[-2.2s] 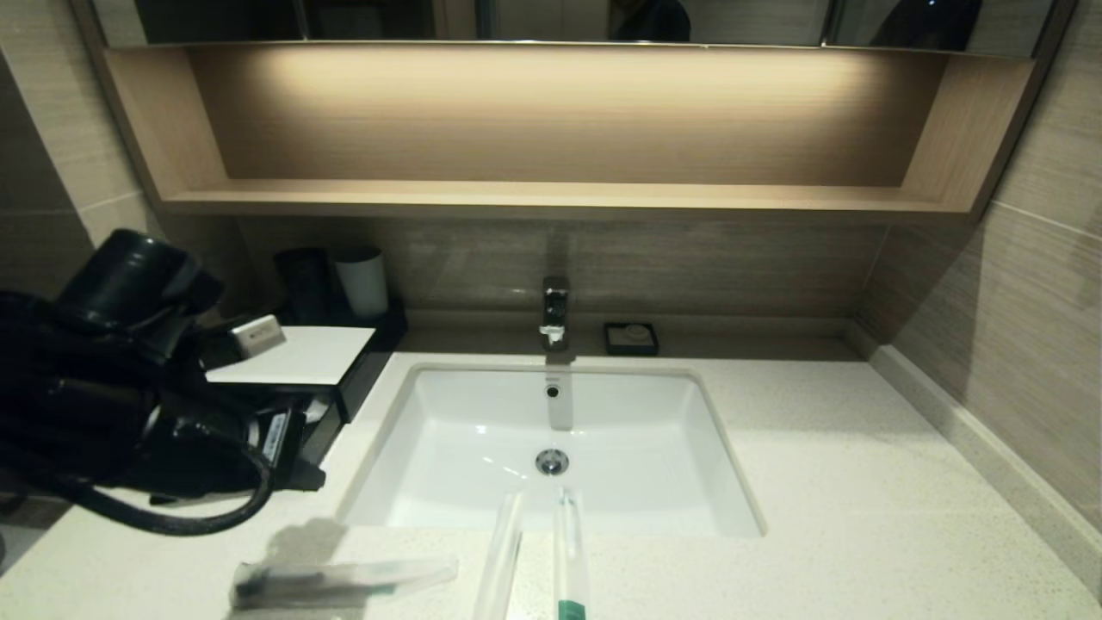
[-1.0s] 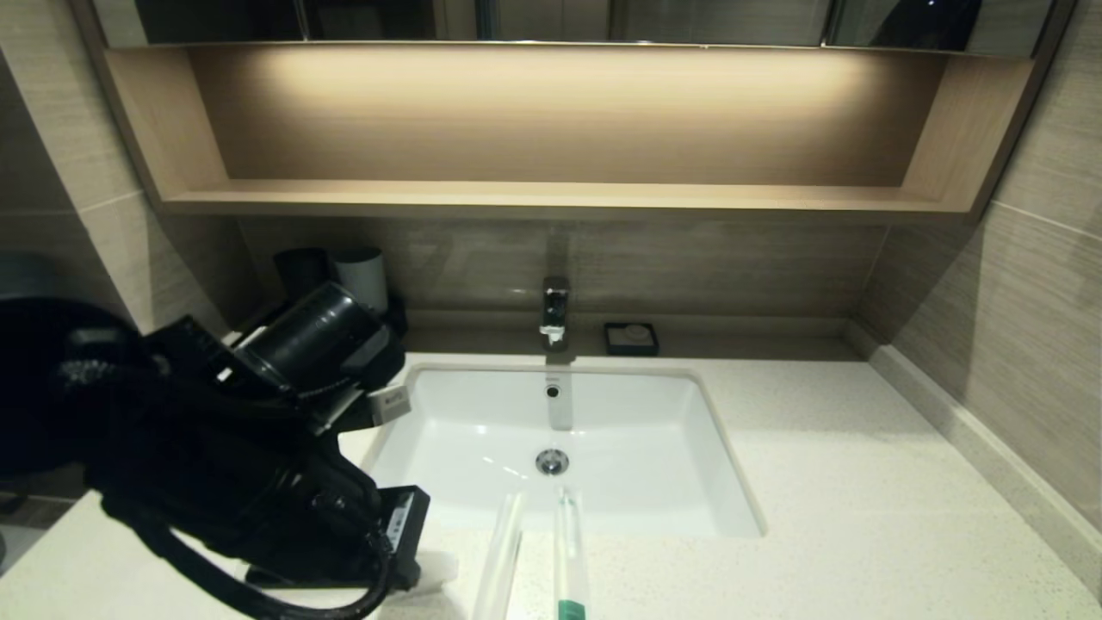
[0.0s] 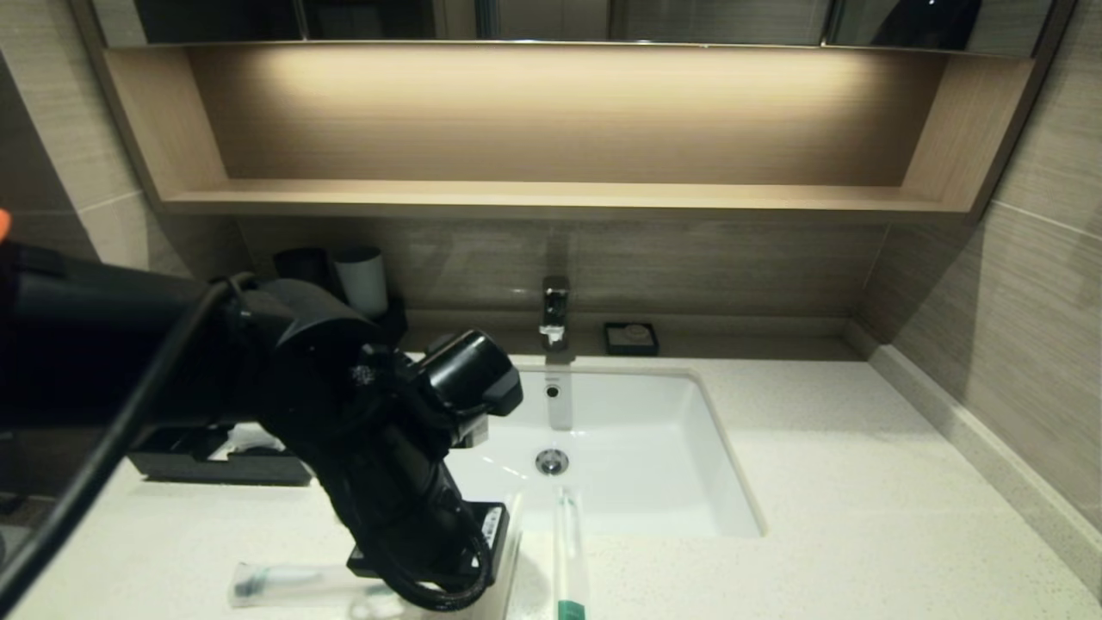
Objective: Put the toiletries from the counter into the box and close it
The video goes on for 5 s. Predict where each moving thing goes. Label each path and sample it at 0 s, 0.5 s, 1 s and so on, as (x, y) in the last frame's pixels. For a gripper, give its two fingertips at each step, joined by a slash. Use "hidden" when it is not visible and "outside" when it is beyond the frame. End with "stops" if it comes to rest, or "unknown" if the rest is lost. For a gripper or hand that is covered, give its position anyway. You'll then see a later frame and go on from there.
robot's left gripper: (464, 584)/(467, 585) (474, 589)/(477, 589) (472, 588)/(476, 589) (449, 578)/(509, 596) (447, 573)/(530, 600) (445, 575)/(537, 607) (445, 577)/(538, 610) (446, 577)/(541, 610) (447, 578)/(539, 611) (476, 589)/(507, 600) (490, 594)/(493, 595)

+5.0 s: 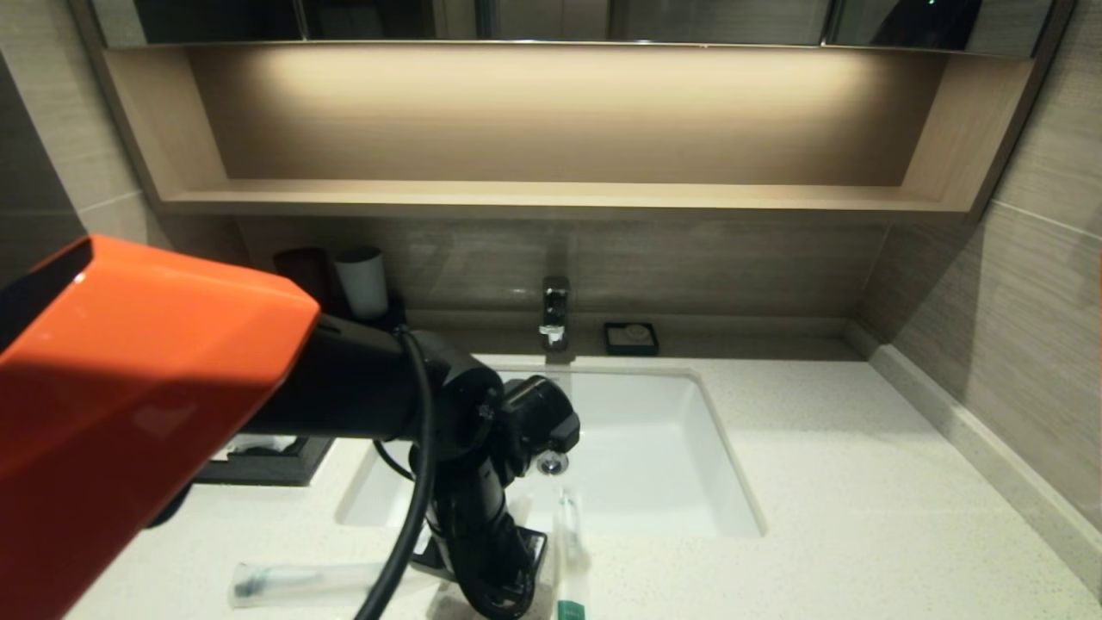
comb in clear plastic wrapper: (498, 570) (470, 536) (443, 503) (322, 453) (214, 404) (156, 381) (140, 378) (150, 399) (159, 423) (165, 442) (170, 461)
robot's left gripper: (490, 594)/(493, 595) (489, 578)/(493, 579) (441, 511)/(444, 512) (325, 455)/(329, 456) (205, 407)/(209, 407) (143, 383)/(147, 384) (129, 382)/(133, 383) (144, 403)/(147, 404) (148, 436)/(151, 437) (153, 461)/(156, 462) (164, 466)/(167, 467)

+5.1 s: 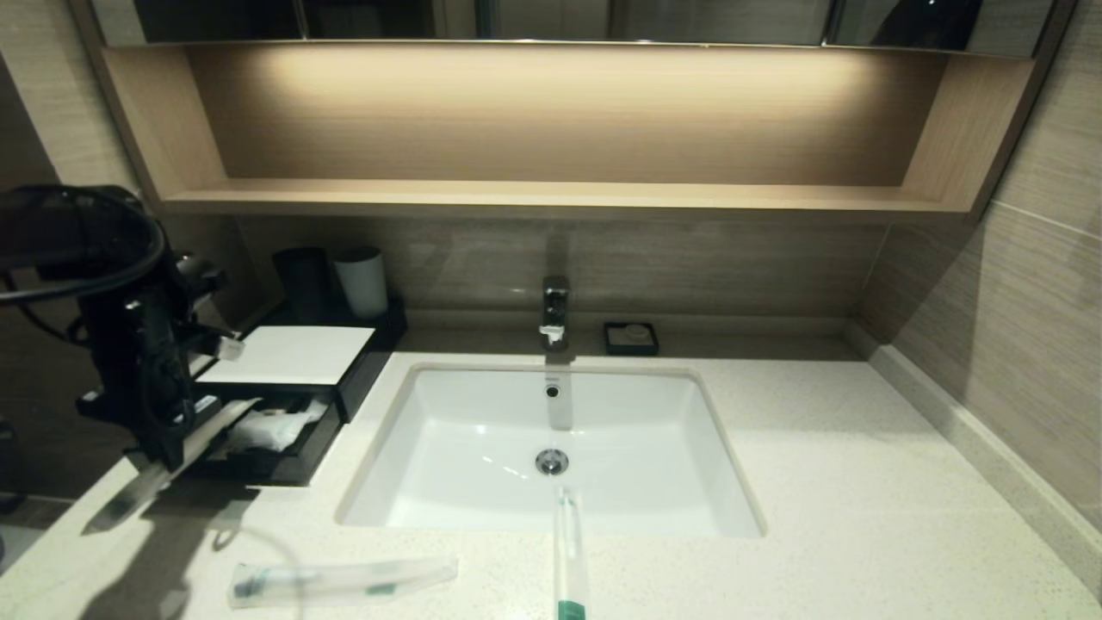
comb in clear plastic wrapper: (170, 463) (183, 461) (193, 458) (202, 453) (210, 446) (216, 440) (220, 435) (223, 430) stops
robot's left gripper: (167, 465)/(169, 466) (179, 463)/(182, 464) (191, 457)/(193, 458) (203, 453)/(206, 454) (212, 445)/(215, 446) (217, 436)/(220, 437) (224, 427)/(226, 428) (230, 419)/(233, 420) (234, 413)/(237, 414) stops

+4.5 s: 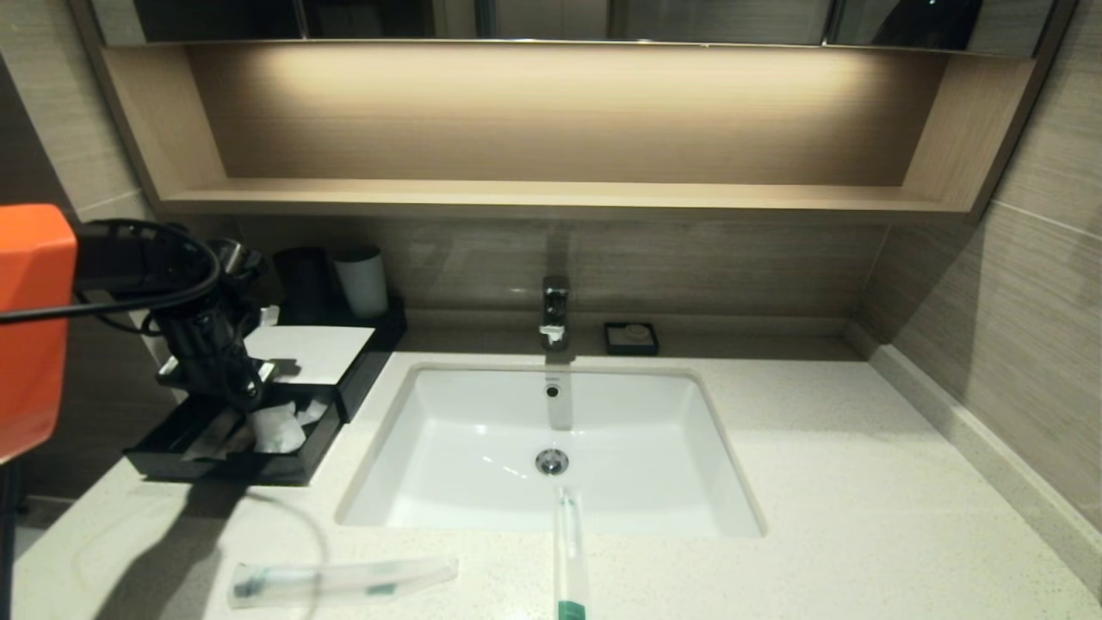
robot's left gripper: (234, 408)/(236, 409) (233, 408)/(236, 409) (219, 409)/(245, 415) (189, 396)/(252, 411) (156, 389)/(241, 406) (166, 416)/(215, 414) (186, 446)/(188, 446) (180, 455)/(183, 454) (183, 455)/(185, 454) (192, 458)/(194, 457) (193, 460)/(196, 459)

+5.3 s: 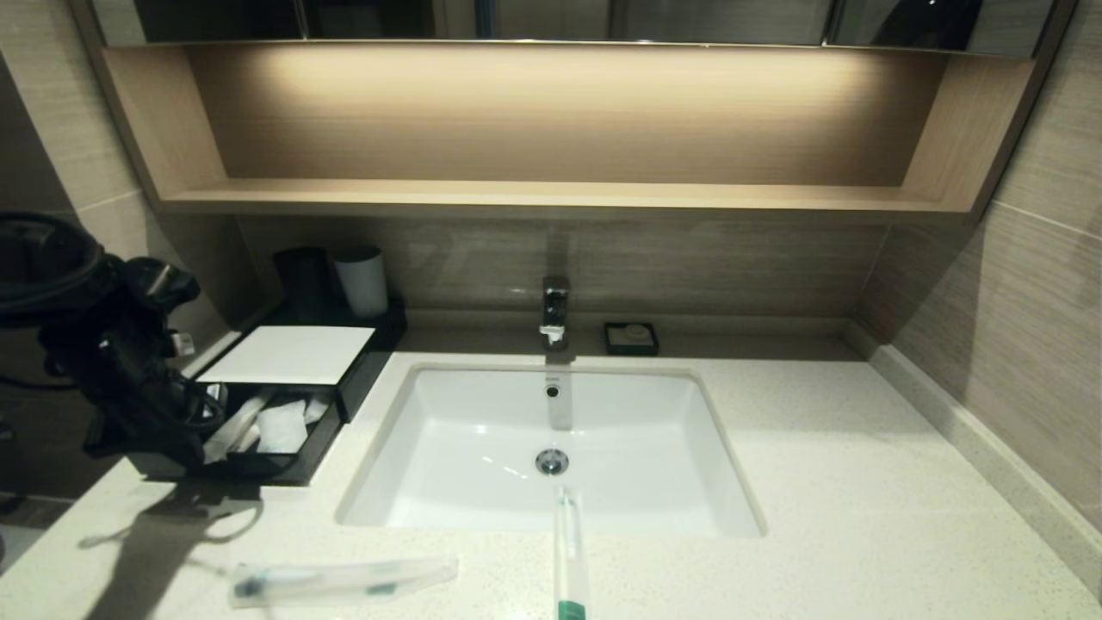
robot's left gripper: (195, 464)/(198, 463) (200, 463)/(202, 462) (205, 460)/(207, 459) (210, 454)/(212, 453) (215, 450)/(217, 449) (210, 437)/(213, 437) (221, 437)/(224, 436) (257, 449)/(259, 448) (313, 481)/(316, 480) (279, 512)/(281, 513) (289, 526)/(291, 527)

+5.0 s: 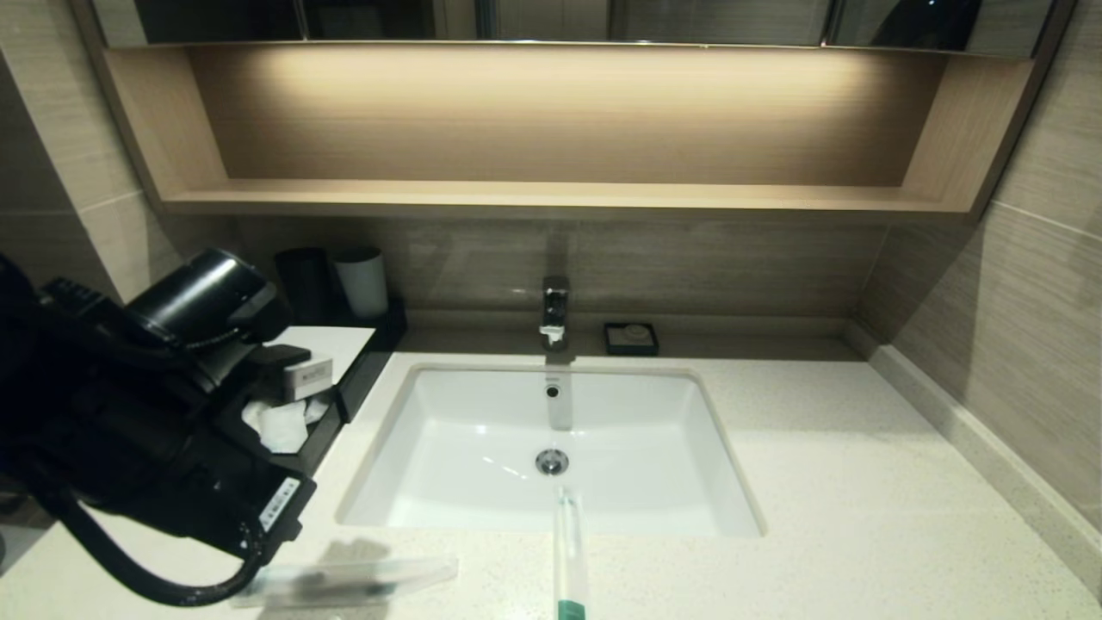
robot's left gripper: (289, 526)/(291, 527) (252, 528)/(254, 529) (288, 522)/(290, 524) (301, 514)/(302, 516) (245, 506)/(246, 508) (225, 539)/(225, 542) (207, 559)/(207, 562) (224, 553)/(223, 555) (247, 535)/(234, 596) (252, 527)/(233, 615) (263, 530)/outside

